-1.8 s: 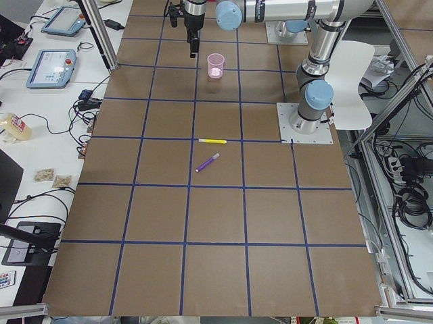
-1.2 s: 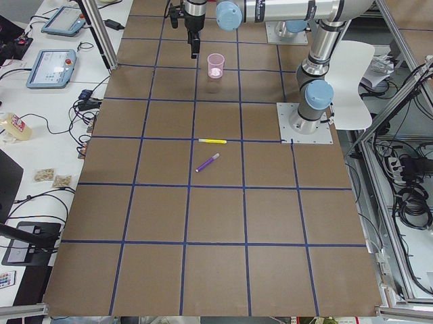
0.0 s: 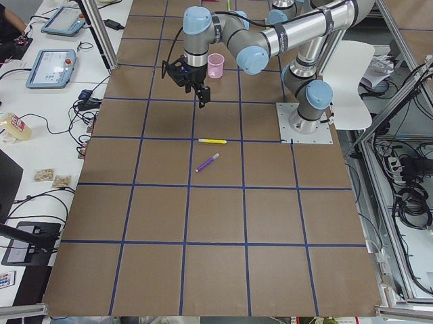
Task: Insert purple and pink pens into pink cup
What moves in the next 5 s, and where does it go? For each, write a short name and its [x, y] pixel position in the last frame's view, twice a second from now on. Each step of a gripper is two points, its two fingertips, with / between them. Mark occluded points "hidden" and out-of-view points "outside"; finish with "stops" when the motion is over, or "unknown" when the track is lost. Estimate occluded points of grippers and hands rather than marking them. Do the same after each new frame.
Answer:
purple pen: [207, 163] [207, 163] [207, 163] [207, 163] [207, 163] [207, 163] [207, 163] [207, 162] [205, 161] [204, 159] [197, 138]
pink pen: [210, 1] [210, 1] [210, 1] [210, 1] [210, 1] hidden hidden hidden hidden [204, 37] hidden
robot's left gripper: [201, 107]/[189, 93] [217, 133]/[201, 122] [221, 147]/[205, 137] [213, 160]/[199, 150] [213, 162]/[198, 153] [212, 169]/[198, 159] [209, 172]/[196, 163] [207, 172]/[197, 165] [204, 170]/[201, 168] [200, 167]/[199, 166] [192, 156]/[190, 155]
robot's right gripper: outside outside [207, 1]/outside [208, 2]/outside [208, 2]/outside outside outside outside [191, 20]/[191, 18] [199, 35]/[199, 33] [201, 45]/[201, 43]

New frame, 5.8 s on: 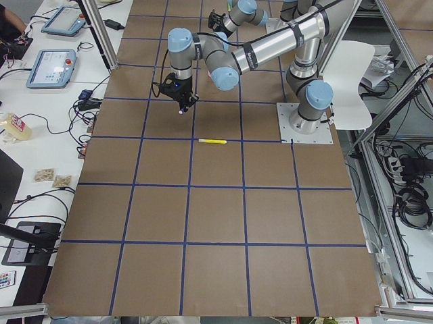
purple pen: [185, 103] [190, 84] [196, 65] [203, 55] [213, 53] [216, 59] [216, 64] stops
robot's left gripper: [185, 111]/[183, 111] [190, 88]/[188, 87] [195, 74]/[193, 73] [205, 62]/[204, 61] [215, 62]/[213, 61] [219, 65]/[217, 65] [217, 66]/[216, 66] [215, 65]/[214, 65] [216, 66]/[214, 66] [222, 61]/[207, 60] [220, 49]/[205, 46]
robot's right gripper: [206, 53]/[206, 50] [203, 50]/[204, 42] [194, 30]/[197, 21] outside outside stops

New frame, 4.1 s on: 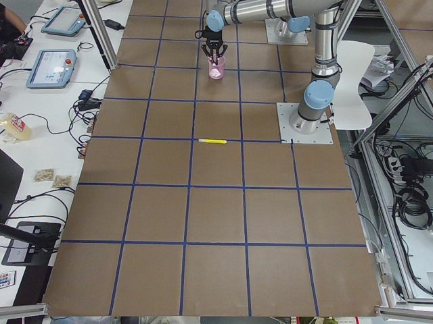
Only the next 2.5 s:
robot's left gripper: [217, 66]/[214, 66] [222, 58]/[206, 57] [219, 47]/[204, 43] [214, 52]/[206, 42] [206, 58]/[202, 46] [202, 59]/[199, 45]

